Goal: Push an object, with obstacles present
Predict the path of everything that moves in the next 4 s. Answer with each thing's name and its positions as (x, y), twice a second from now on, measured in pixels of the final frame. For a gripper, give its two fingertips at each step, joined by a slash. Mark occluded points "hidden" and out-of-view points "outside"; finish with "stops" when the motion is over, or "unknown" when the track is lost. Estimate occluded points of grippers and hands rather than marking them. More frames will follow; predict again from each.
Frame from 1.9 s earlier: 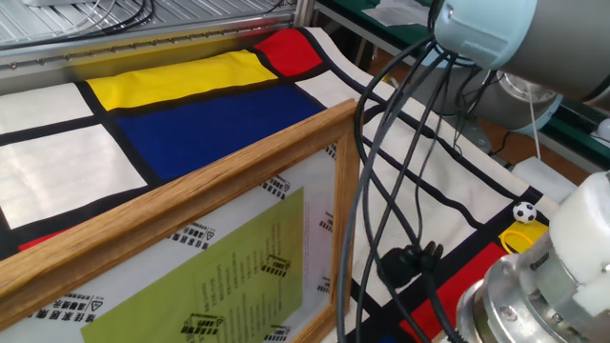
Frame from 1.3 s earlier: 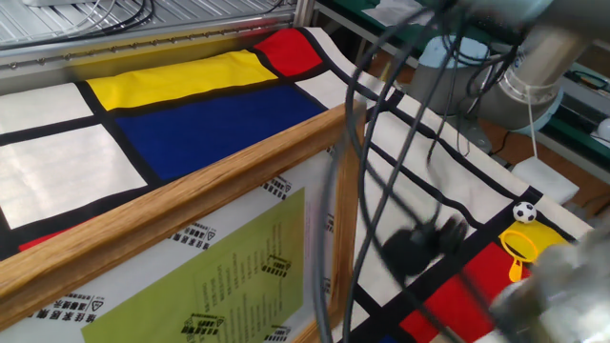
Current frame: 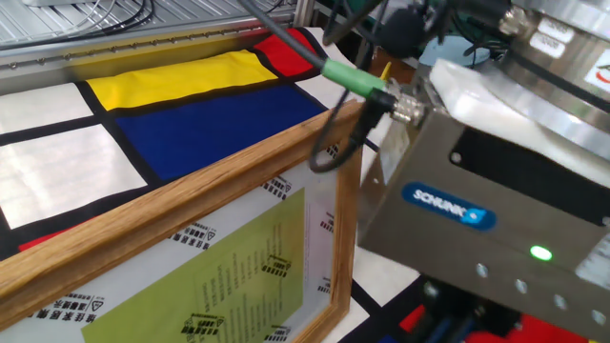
robot gripper: outside outside outside outside (359, 177)/(386, 188) (320, 153)/(345, 163) (292, 140)/(314, 152) (263, 129)/(282, 141) (202, 103)/(218, 114)

